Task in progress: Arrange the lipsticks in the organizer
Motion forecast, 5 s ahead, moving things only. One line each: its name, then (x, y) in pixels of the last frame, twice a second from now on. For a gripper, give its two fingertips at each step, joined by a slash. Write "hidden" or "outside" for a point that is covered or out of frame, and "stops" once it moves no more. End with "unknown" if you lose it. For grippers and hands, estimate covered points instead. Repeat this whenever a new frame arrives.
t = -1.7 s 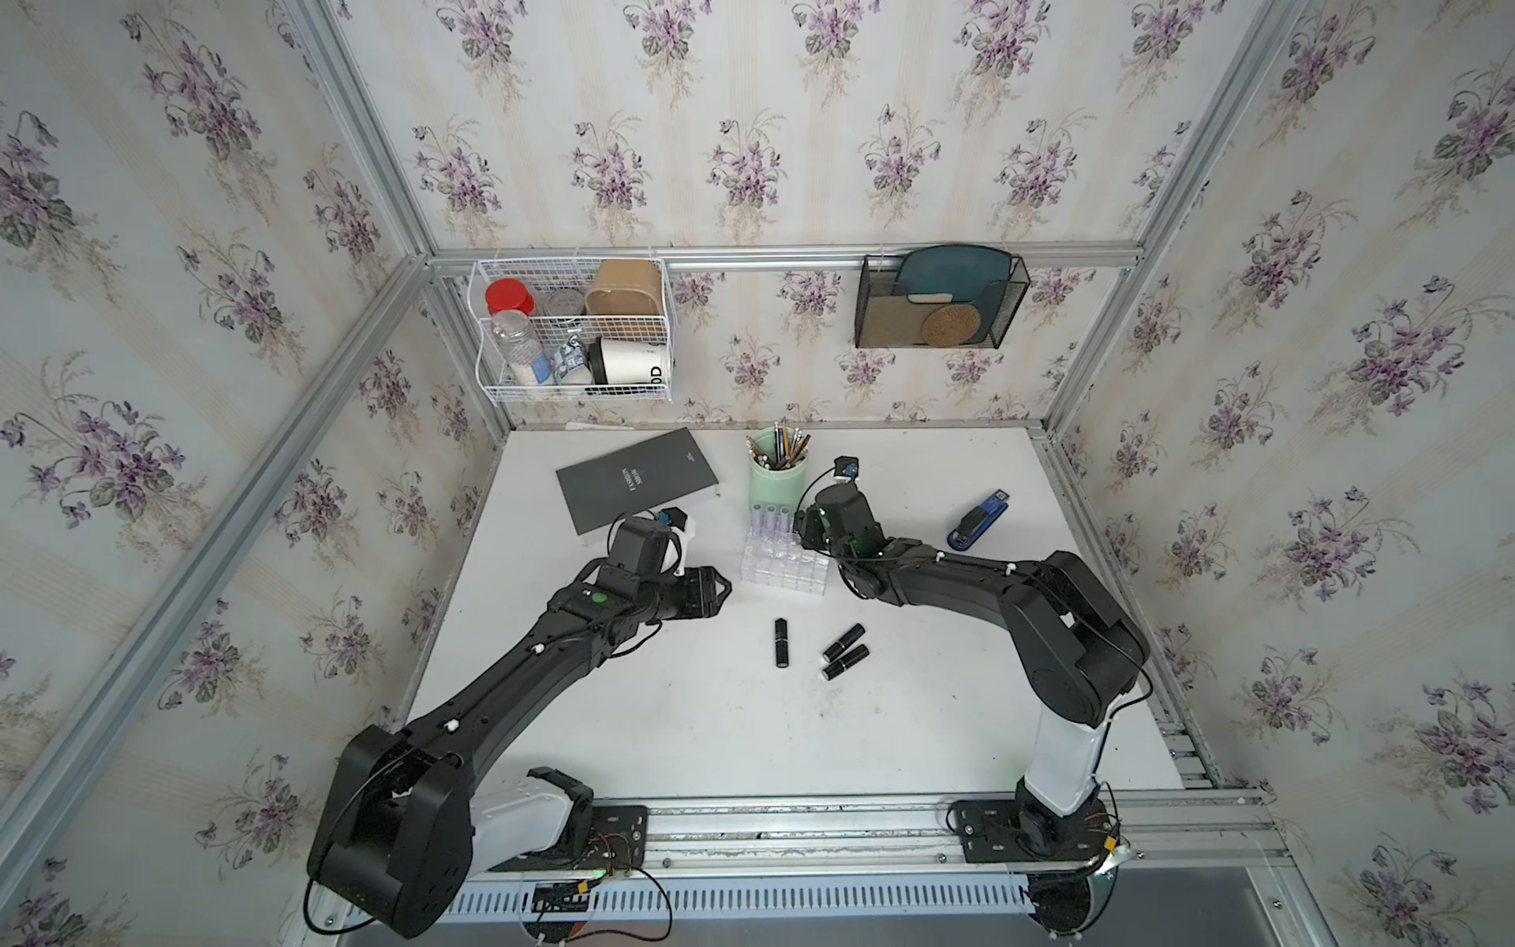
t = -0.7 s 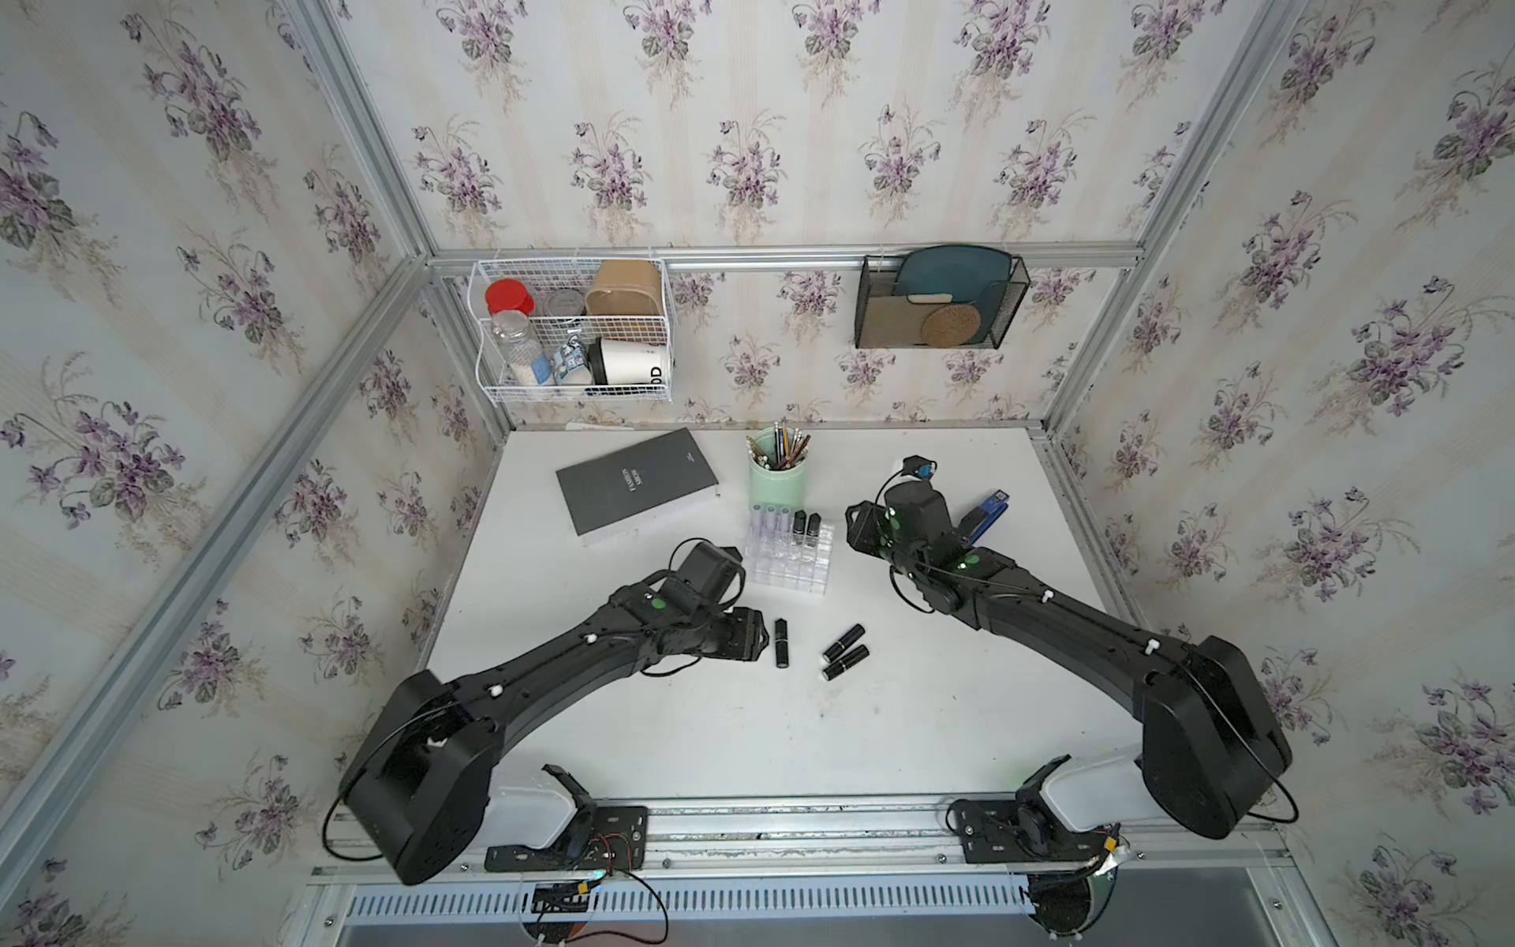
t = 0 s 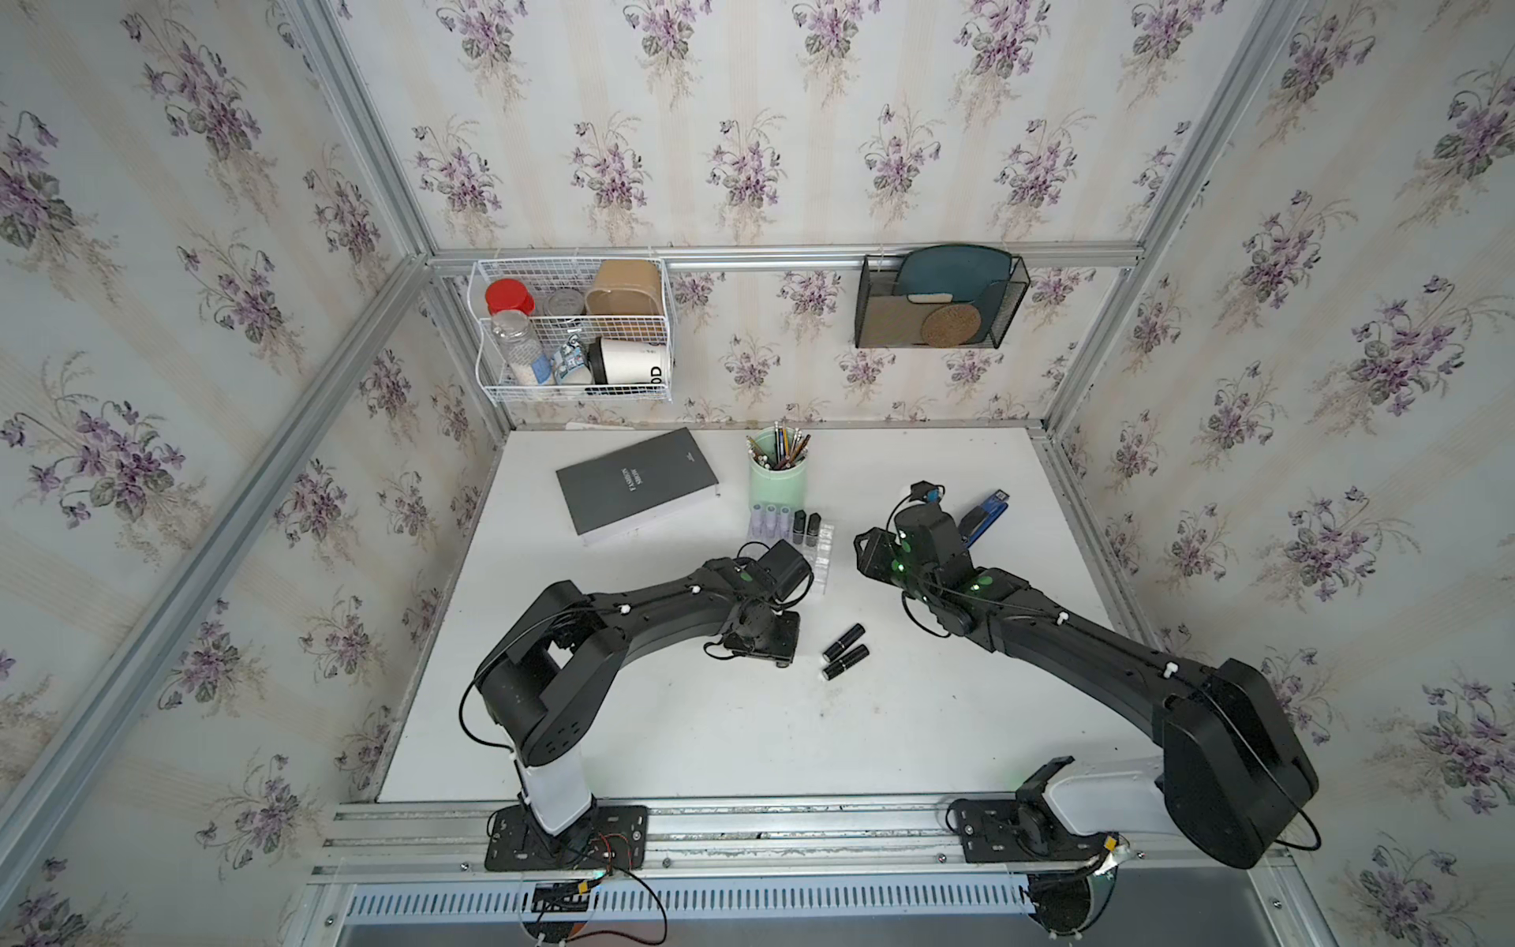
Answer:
black lipstick: (781, 642) (781, 642) (781, 623) (787, 601) (792, 593) (828, 545) (839, 527) (826, 530) stops
left gripper: (791, 656)/(772, 656) (789, 654)/(773, 654) (788, 629)/(777, 638) (795, 606)/(784, 617) (803, 599)/(791, 608) (794, 575)/(780, 603) (759, 573)/(748, 601) stops
right gripper: (857, 537)/(862, 563) (857, 539)/(862, 565) (841, 548)/(847, 572) (808, 565)/(815, 584) (793, 573)/(800, 587) (825, 536)/(832, 547) (835, 522)/(842, 531) stops

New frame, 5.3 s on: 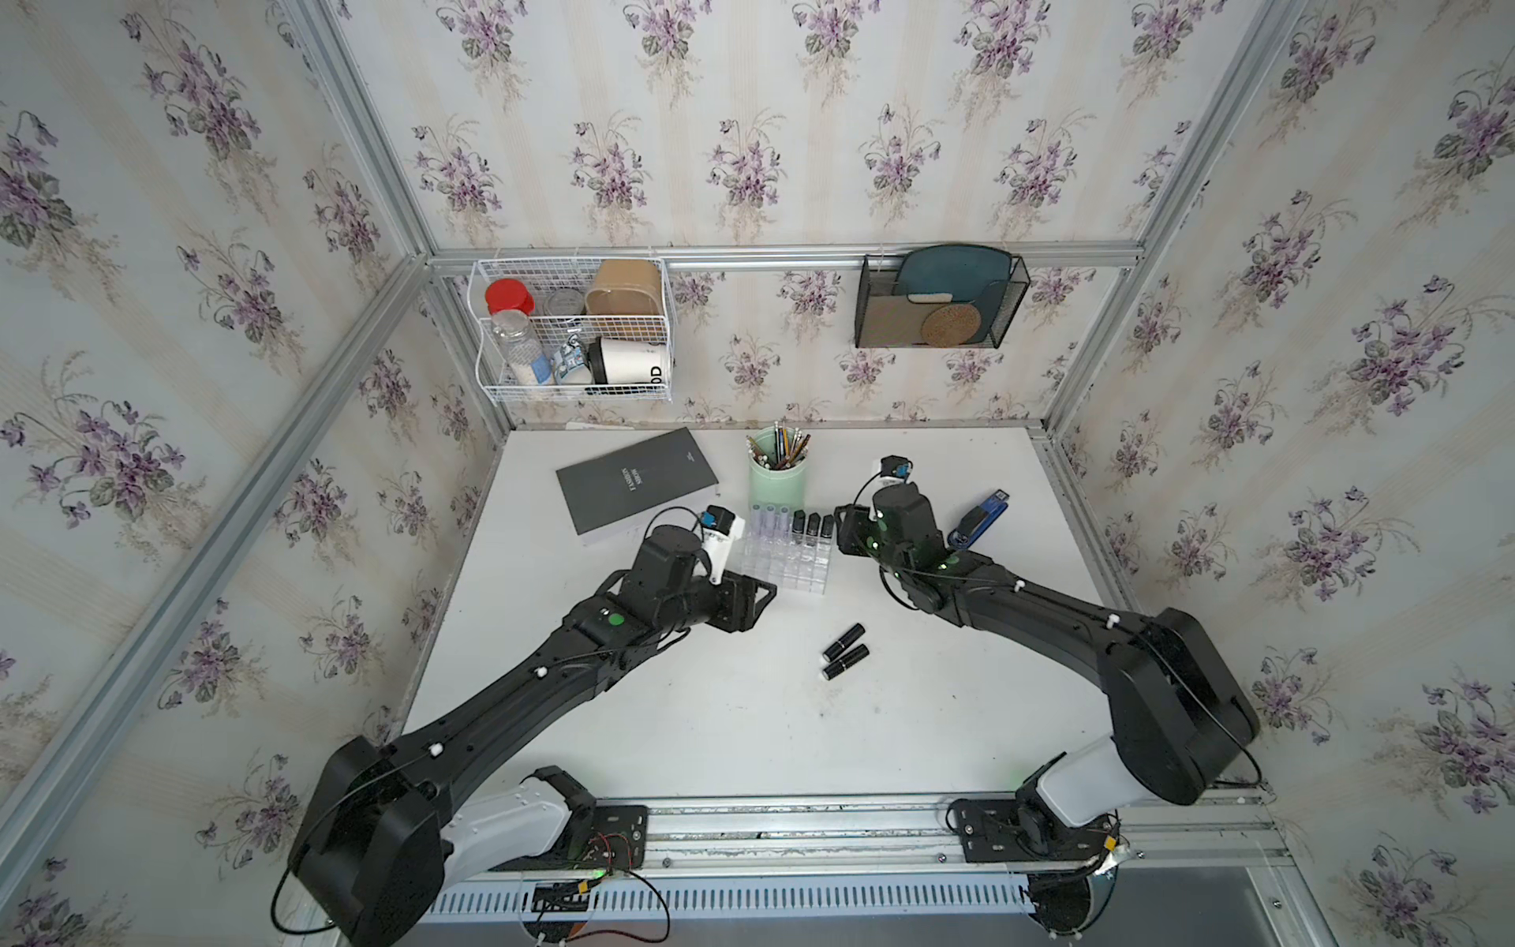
black lipstick: (843, 642) (843, 642) (843, 642) (843, 640) (837, 630) (827, 613) (819, 603) (812, 600) (804, 597) (789, 591) (774, 585)
black lipstick: (845, 663) (845, 663) (845, 663) (855, 674) (875, 699) (898, 727) (915, 751) (918, 759) (905, 747) (883, 726) (862, 706)
left gripper: (776, 587)/(762, 611) (831, 619)/(816, 643) (854, 634)/(839, 654) (852, 636)/(840, 651) (842, 630)/(833, 642) (829, 618)/(821, 630) (818, 610)/(810, 622) (810, 608)/(803, 620) (802, 606)/(795, 618) (788, 600)/(784, 612) (774, 594)/(772, 606)
right gripper: (836, 514)/(840, 540) (885, 553)/(889, 579) (900, 571)/(906, 596) (897, 574)/(904, 598) (898, 605)/(907, 628) (899, 655)/(911, 676) (903, 714)/(918, 731) (905, 755)/(922, 767) (879, 723)/(894, 736) (829, 654)/(839, 670) (779, 585)/(784, 604)

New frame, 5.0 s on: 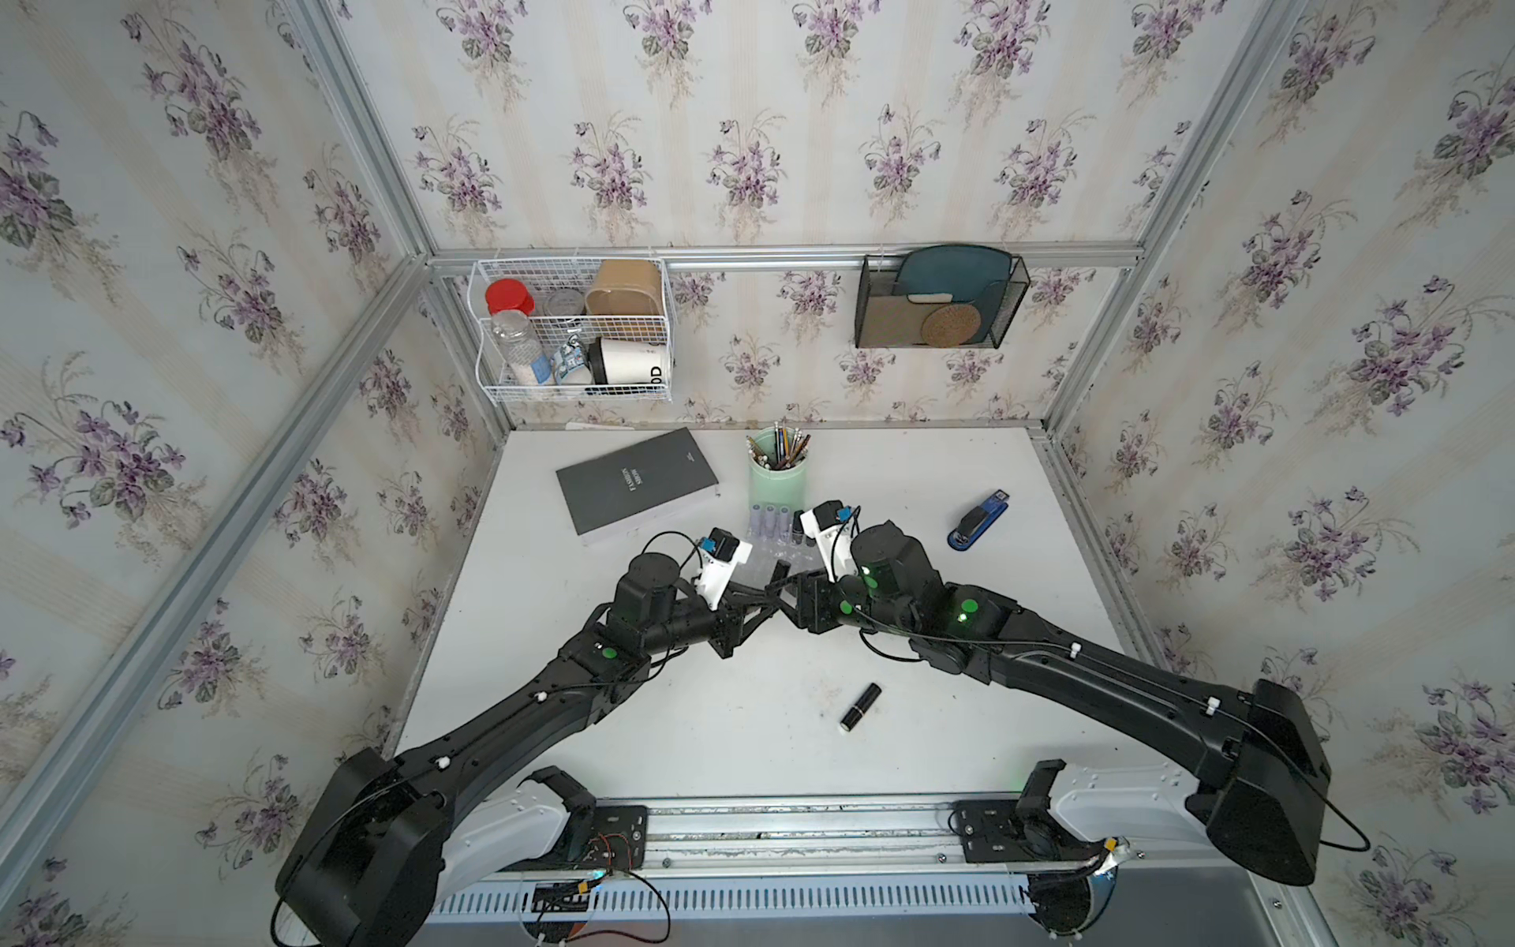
black lipstick: (774, 585) (776, 581) (776, 570) (769, 545) (755, 538) stops
black lipstick: (862, 706) (836, 684) (812, 661) (788, 637) (766, 613) (757, 602) (756, 600) (758, 599) (765, 604) (772, 611) (802, 590)
left gripper: (774, 594)/(772, 606) (777, 591)/(773, 609) (761, 581)/(750, 606) (731, 599)/(721, 618) (744, 598)/(737, 617) (753, 596)/(749, 612) (755, 594)/(750, 608) (764, 593)/(757, 608) (774, 606)/(765, 618) (776, 613)/(767, 625) (805, 597)/(795, 606)
right gripper: (779, 585)/(784, 604) (770, 567)/(779, 581) (771, 552)/(779, 564) (761, 541)/(774, 548) (746, 538)/(762, 542) (743, 537)/(761, 538) (748, 530)/(766, 532) (784, 534)/(799, 542) (821, 540)/(829, 561) (826, 554)/(833, 578) (819, 568)/(829, 592)

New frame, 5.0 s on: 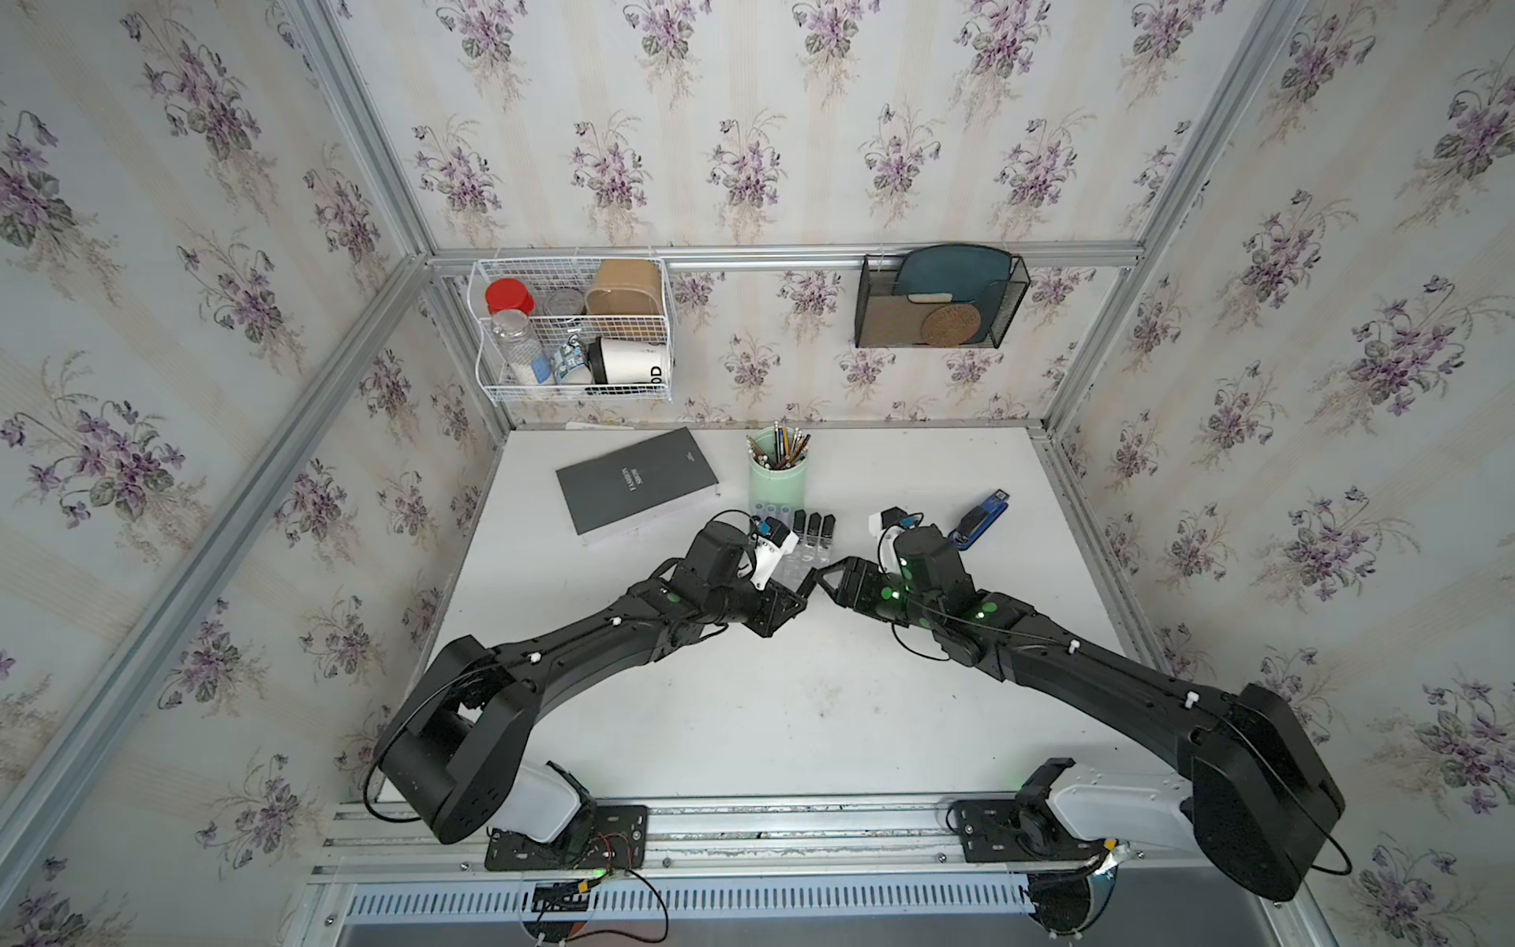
black lipstick: (802, 590) (807, 586) (812, 582) (798, 568) (779, 557) (767, 551) (763, 546) (764, 545) (766, 547) (770, 542) (772, 536)
left gripper: (805, 597)/(795, 606) (812, 591)/(801, 601) (819, 585)/(807, 597) (767, 572)/(757, 594) (733, 569)/(721, 590) stops
right gripper: (819, 568)/(829, 592) (818, 563)/(829, 584) (817, 559)/(829, 575) (796, 551)/(807, 561) (772, 548)/(784, 554) (760, 547)/(772, 552) (756, 543)/(769, 548) stops

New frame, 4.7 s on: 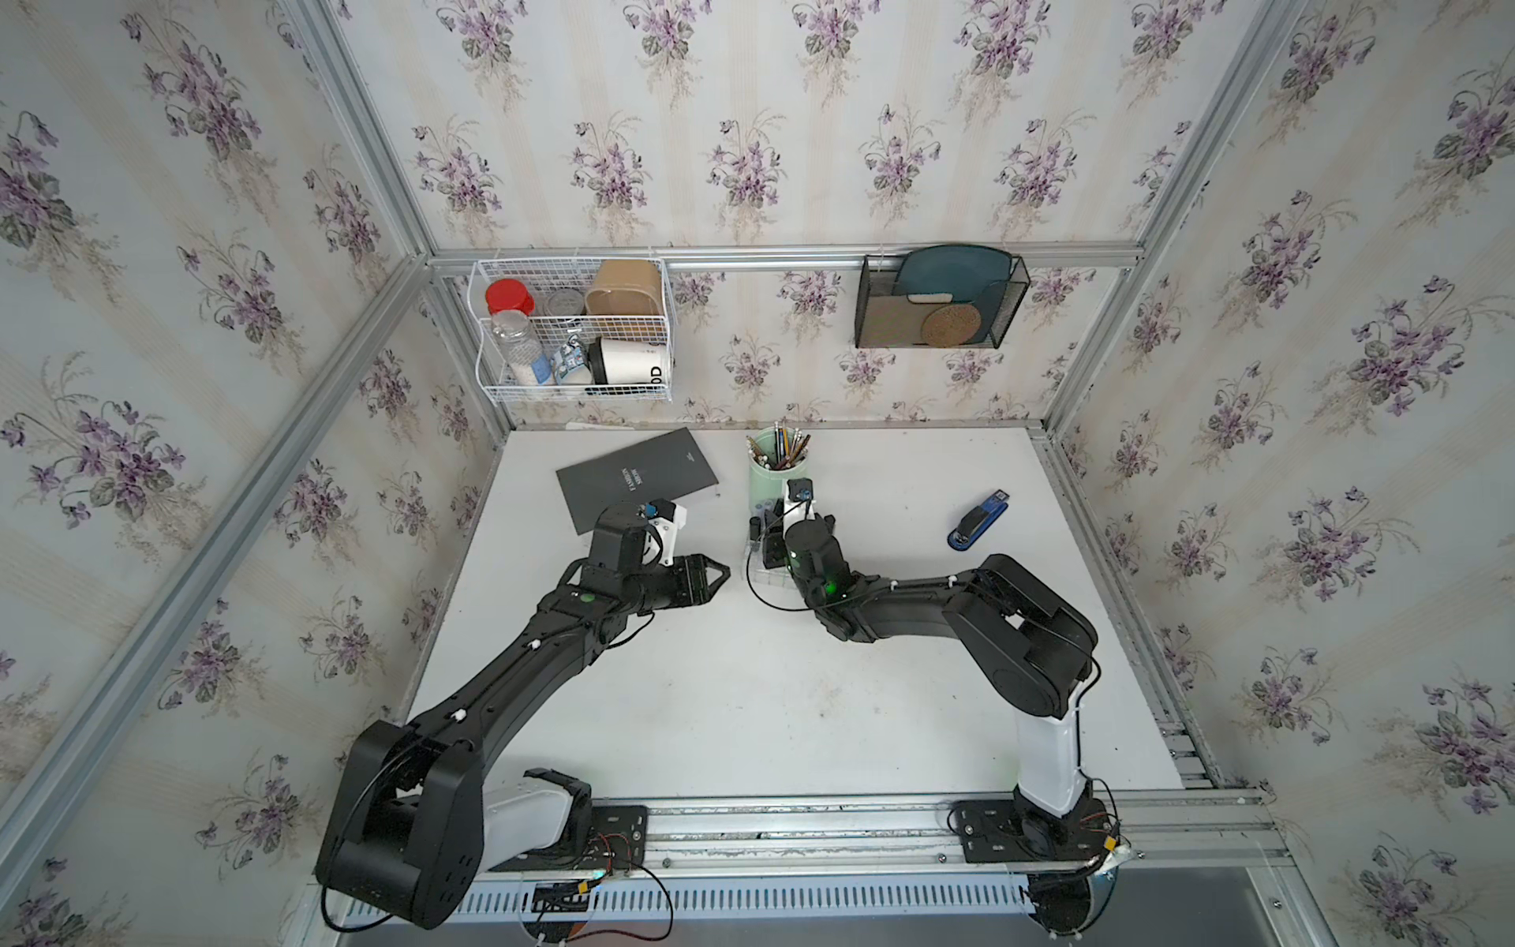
left gripper: (731, 566)/(720, 587) (734, 570)/(722, 591) (739, 571)/(727, 591) (755, 560)/(742, 573) (771, 549)/(757, 555) (782, 541)/(767, 544) (785, 542)/(773, 542) (783, 544)/(771, 546) (786, 552)/(775, 556) stops
right gripper: (765, 537)/(776, 542) (766, 535)/(779, 540) (769, 532)/(783, 537) (781, 526)/(792, 537) (793, 520)/(801, 537) (805, 518)/(810, 539) (807, 518)/(812, 540) (809, 510)/(815, 533) (801, 501)/(808, 523) (788, 508)/(795, 526) (780, 515)/(789, 528)

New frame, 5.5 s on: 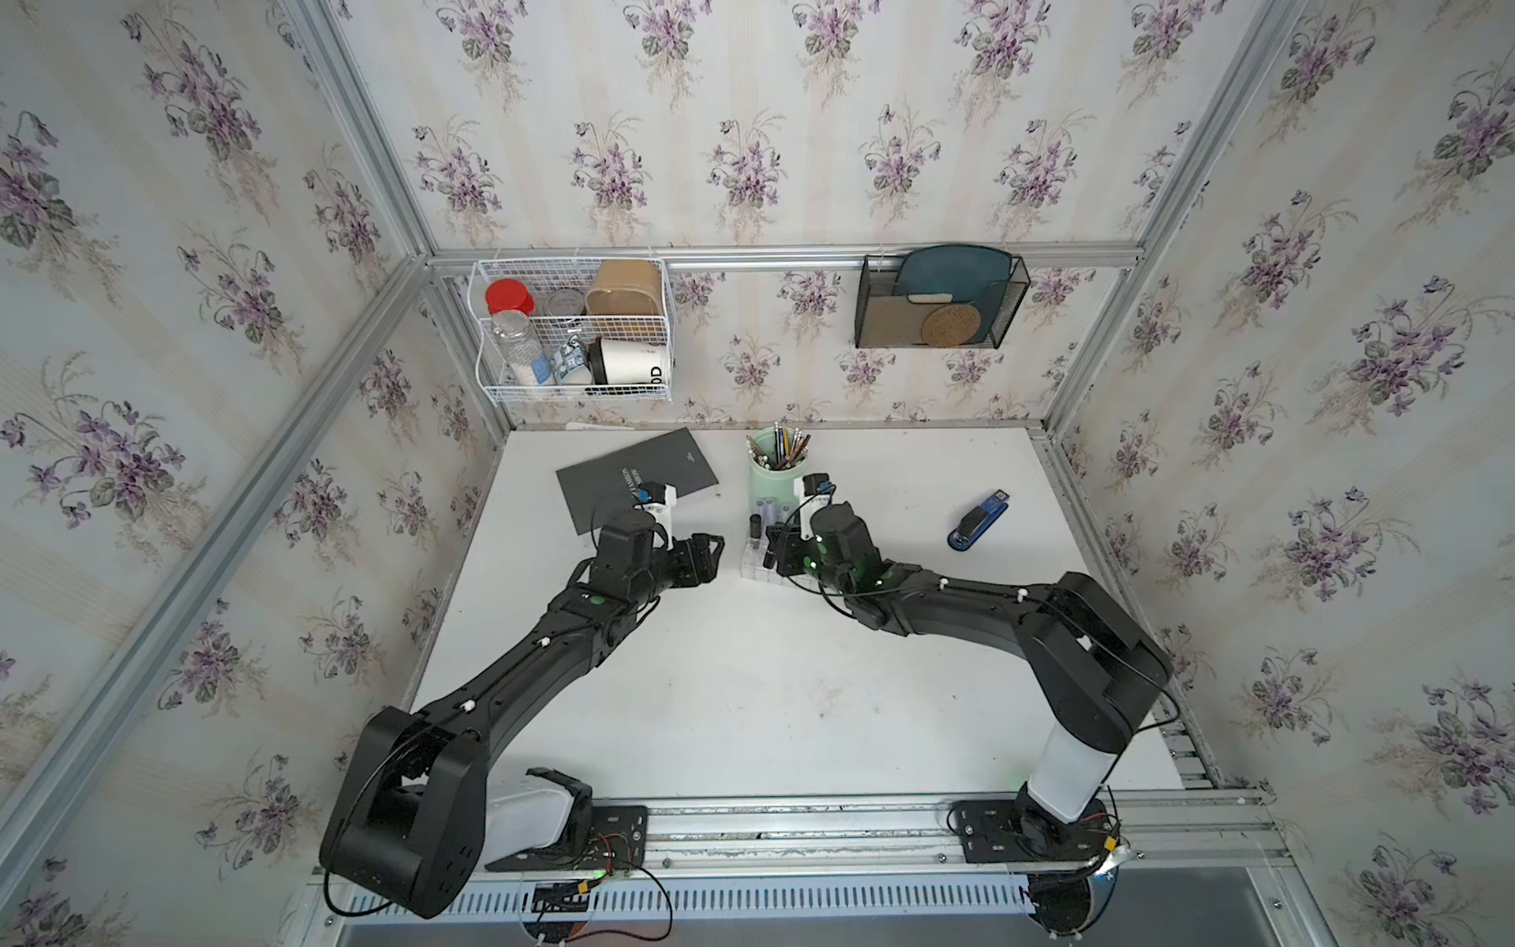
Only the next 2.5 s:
left gripper: (724, 537)/(717, 563) (716, 551)/(707, 575) (715, 551)/(705, 575) (715, 547)/(705, 571) (634, 554)/(615, 559) (608, 549)/(580, 549)
right gripper: (765, 537)/(774, 549) (763, 533)/(774, 541) (763, 533)/(776, 539) (765, 533)/(779, 537) (902, 485)/(897, 516) (987, 554)/(978, 582)

